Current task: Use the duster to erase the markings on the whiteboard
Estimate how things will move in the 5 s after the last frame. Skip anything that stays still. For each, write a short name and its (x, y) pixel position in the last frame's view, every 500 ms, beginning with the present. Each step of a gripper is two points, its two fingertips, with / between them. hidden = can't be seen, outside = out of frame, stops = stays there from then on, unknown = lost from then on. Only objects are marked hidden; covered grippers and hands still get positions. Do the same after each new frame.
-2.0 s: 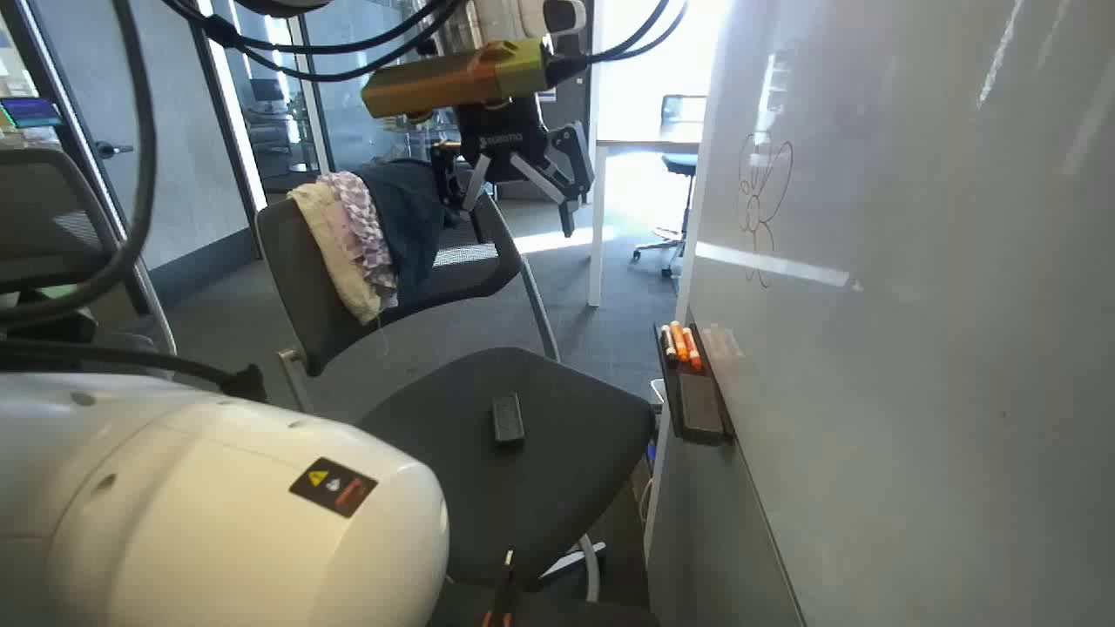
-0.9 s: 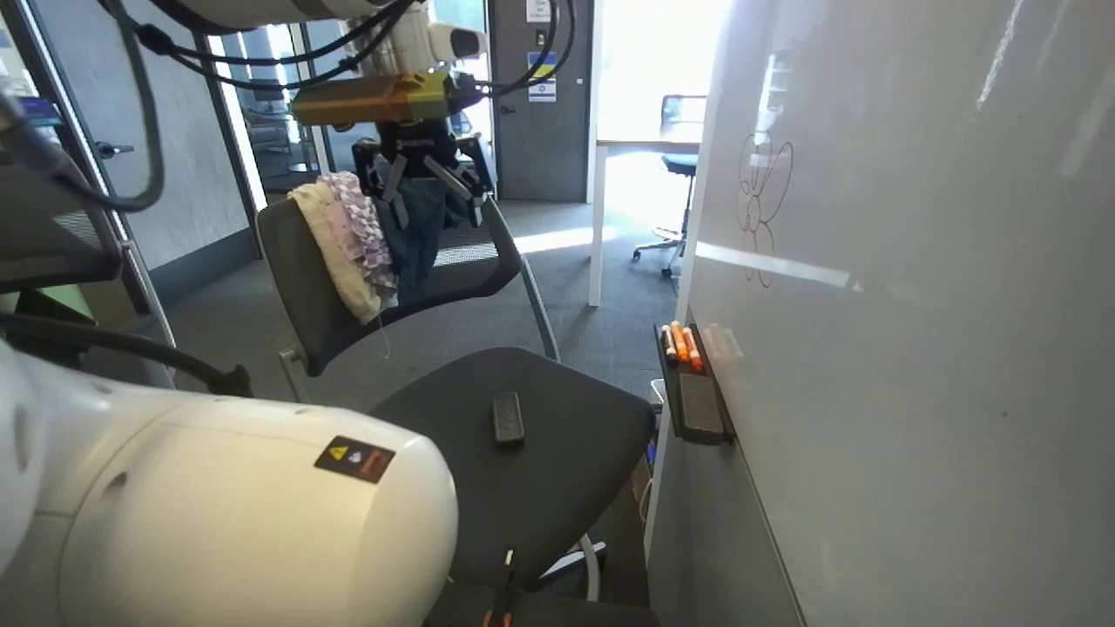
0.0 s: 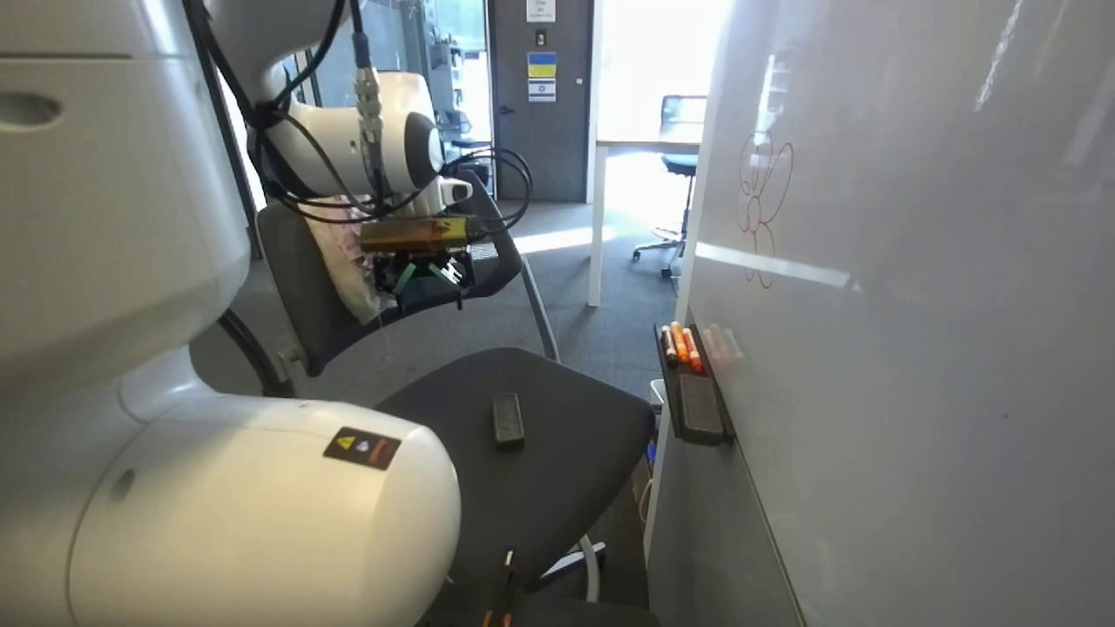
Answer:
black whiteboard duster: (507, 420) (507, 420) (507, 420) (507, 420) (507, 420) (507, 420) (507, 420) (504, 416) (516, 372) (540, 307) (575, 260)
gripper: (459, 306)/(406, 311) (465, 346)/(414, 354) (469, 353)/(418, 361) (492, 390)/(443, 398) (516, 407)/(469, 413) (522, 413)/(476, 419) (522, 419)/(488, 423) (516, 419)/(489, 423) (532, 380)/(503, 385) (565, 303)/(535, 318) (595, 243)/(570, 268)

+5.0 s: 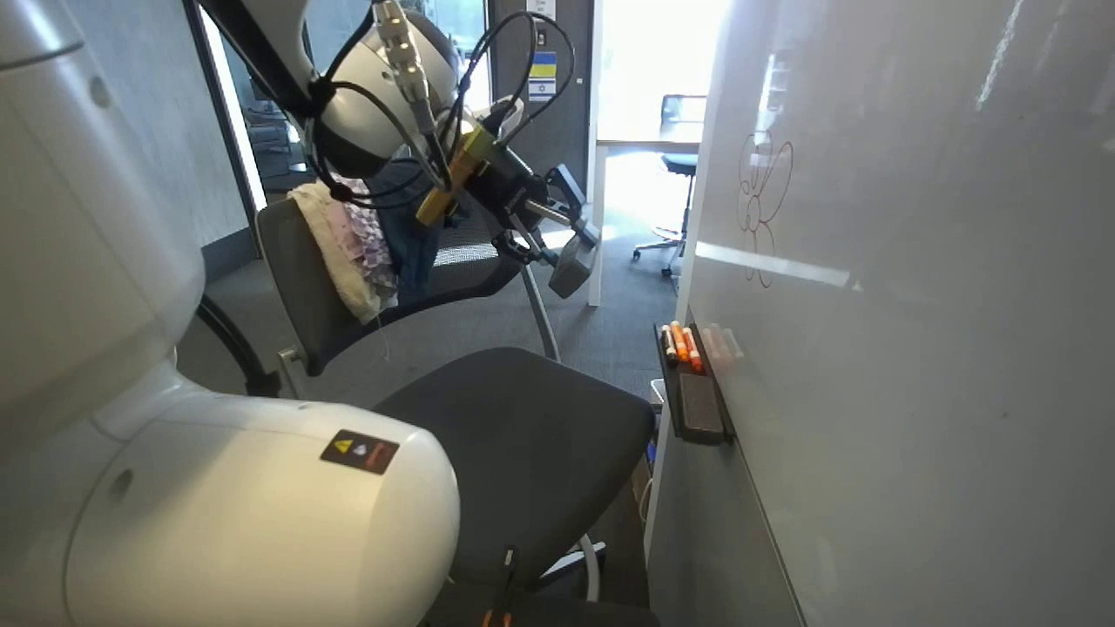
black whiteboard duster: (575, 260) (665, 240) (749, 232) (767, 210) (757, 205) (740, 240) (740, 235) (755, 181) (758, 130) (741, 166) (728, 216)
gripper: (595, 243)/(570, 268) (673, 213)/(655, 246) (756, 204)/(744, 242) (775, 175)/(762, 214) (759, 178)/(749, 216) (740, 217)/(735, 251) (740, 210)/(737, 243) (753, 154)/(750, 189) (760, 94)/(761, 136) (742, 139)/(739, 177) (731, 195)/(726, 226)

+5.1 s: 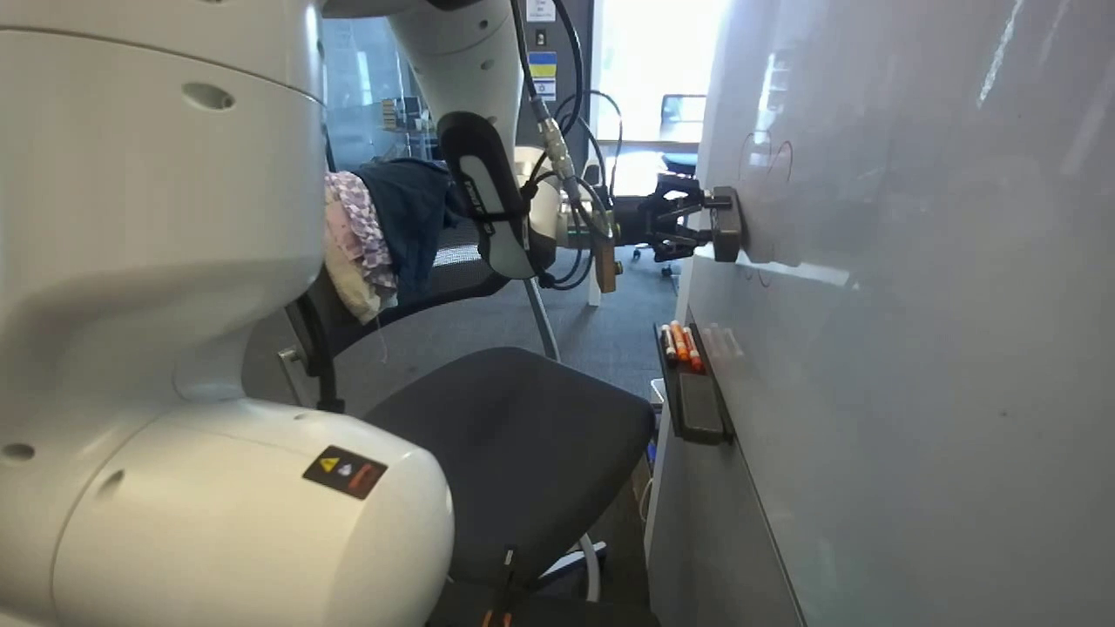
black whiteboard duster: (727, 223) (728, 229) (742, 190) (765, 172) (771, 182) (755, 192) (680, 196) (601, 238) (543, 326) (517, 389) (502, 428)
gripper: (729, 201)/(725, 231) (730, 210)/(723, 237) (749, 168)/(739, 196) (776, 140)/(763, 170) (780, 170)/(766, 201) (774, 163)/(760, 194) (687, 168)/(670, 197) (617, 218)/(594, 239) (559, 314)/(534, 328) (530, 384)/(503, 395) (502, 396)/(458, 409)

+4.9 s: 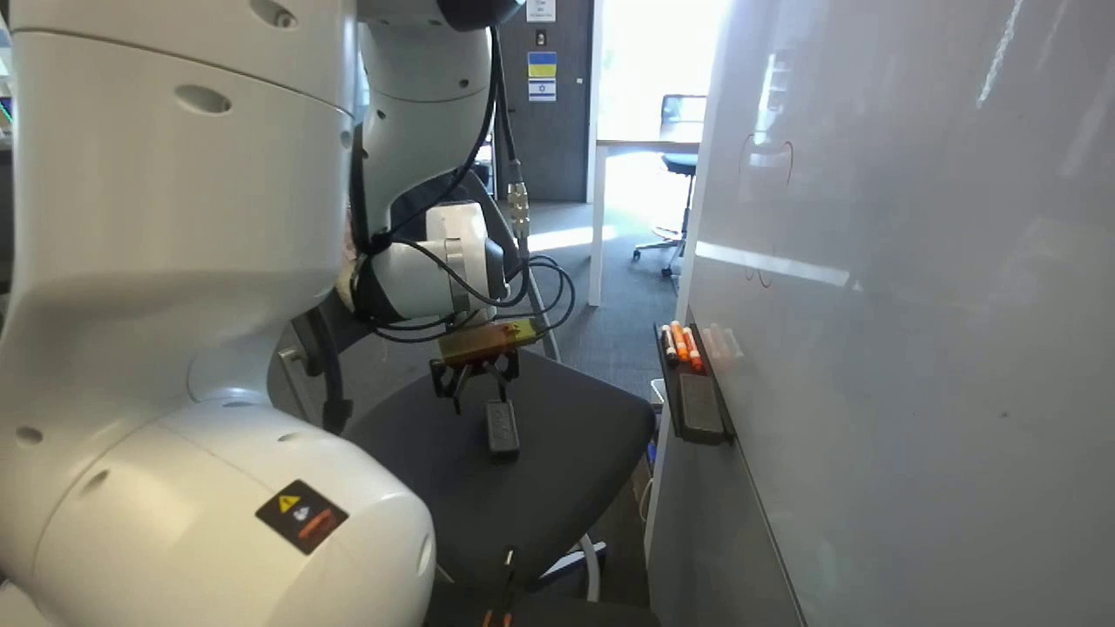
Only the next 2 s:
gripper: (501, 400)/(460, 412) (516, 367)/(464, 377) (534, 334)/(472, 340) (550, 320)/(483, 324) (550, 321)/(483, 324)

